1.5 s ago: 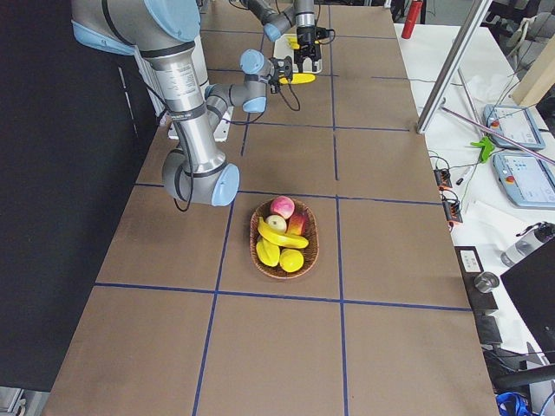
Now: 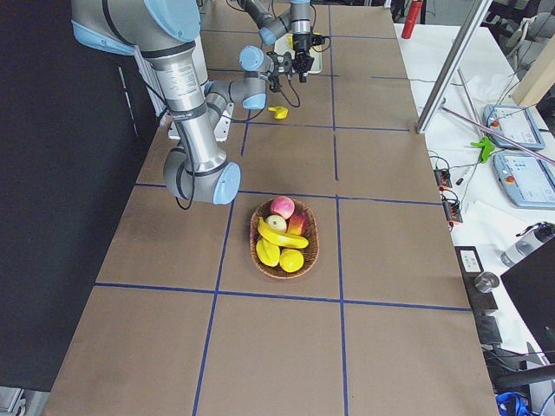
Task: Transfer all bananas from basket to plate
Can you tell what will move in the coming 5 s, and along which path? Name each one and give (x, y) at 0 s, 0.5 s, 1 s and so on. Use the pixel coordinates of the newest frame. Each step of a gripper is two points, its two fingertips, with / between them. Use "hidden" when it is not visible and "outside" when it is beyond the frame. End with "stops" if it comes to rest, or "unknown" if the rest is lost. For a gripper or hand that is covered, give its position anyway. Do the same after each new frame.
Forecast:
yellow banana: (278, 112) (270, 114) (262, 117) (258, 118) (258, 118) (258, 118) (261, 110) (269, 90) (289, 64) (307, 45) (307, 49)
robot's left gripper: (302, 83)/(304, 83) (303, 84)/(303, 84) (301, 86)/(302, 86) (292, 85)/(304, 88) (272, 99)/(281, 106) (263, 111)/(269, 120) (265, 118)/(268, 123) (273, 97)/(275, 101) (304, 58)/(306, 63) (316, 46)/(318, 50) (317, 48)/(319, 52)
robot's right gripper: (279, 65)/(280, 85) (281, 65)/(282, 86) (283, 69)/(284, 90) (289, 74)/(289, 95) (294, 94)/(295, 116) (295, 104)/(297, 126) (295, 104)/(296, 126) (295, 105)/(297, 126) (300, 122)/(303, 143) (305, 146)/(310, 167) (302, 173)/(309, 195)

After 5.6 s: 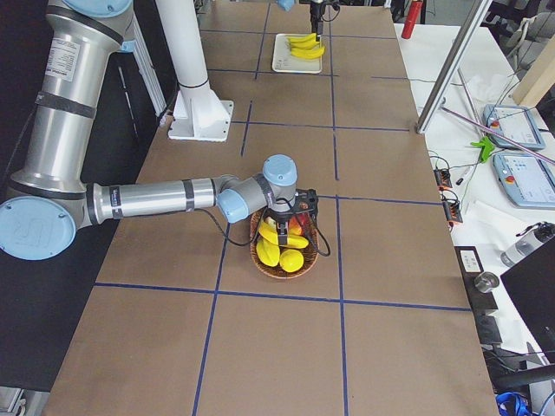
yellow banana: (281, 237) (281, 237) (281, 237) (281, 237) (282, 234) (283, 229) (288, 214) (296, 185) (308, 146) (320, 107) (312, 96)
robot's left gripper: (313, 34)/(317, 42) (313, 33)/(317, 40) (313, 32)/(317, 40) (313, 32)/(317, 39) (313, 32)/(317, 39) (313, 32)/(317, 39) (313, 32)/(317, 39) (313, 38)/(318, 44) (308, 50)/(315, 55) (306, 56)/(315, 60) (306, 63)/(317, 66)
robot's right gripper: (282, 217)/(282, 241) (281, 216)/(276, 236) (277, 223)/(272, 241) (273, 228)/(269, 243) (272, 229)/(269, 242) (272, 225)/(270, 236) (276, 210)/(274, 222) (288, 182)/(288, 194) (303, 137)/(305, 148) (308, 106)/(310, 116) (303, 87)/(304, 96)

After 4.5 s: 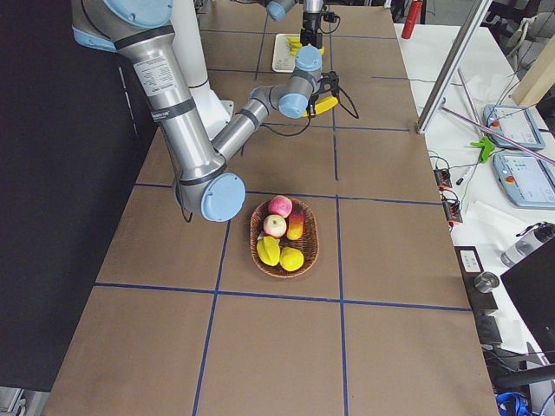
yellow banana: (320, 107) (313, 96) (305, 85) (298, 81) (297, 80) (296, 80) (297, 78) (299, 74) (302, 70) (303, 66) (303, 62)
robot's left gripper: (306, 56)/(315, 60) (306, 63)/(317, 66) (308, 67)/(319, 70) (306, 71)/(317, 75) (304, 76)/(314, 80) (305, 82)/(310, 84) (305, 82)/(309, 84) (306, 82)/(310, 83) (308, 77)/(312, 79) (310, 66)/(313, 68) (309, 57)/(310, 61)
robot's right gripper: (308, 106)/(310, 116) (303, 87)/(304, 97) (295, 84)/(296, 92) (290, 79)/(290, 88) (288, 78)/(289, 86) (288, 77)/(289, 86) (287, 75)/(288, 87) (284, 71)/(286, 89) (288, 87)/(289, 106) (290, 118)/(294, 136) (289, 150)/(297, 167)

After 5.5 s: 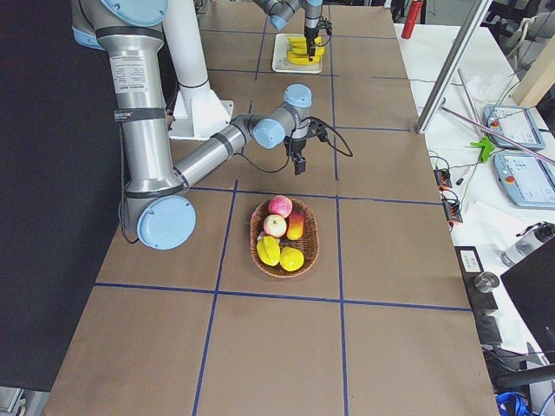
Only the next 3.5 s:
robot's left gripper: (308, 54)/(310, 61) (312, 36)/(312, 45) (316, 6)/(312, 14) outside stops
robot's right gripper: (289, 156)/(297, 174) (292, 173)/(302, 192) (290, 206)/(304, 226) (278, 236)/(290, 262) (274, 250)/(281, 279) (275, 255)/(282, 284) stops

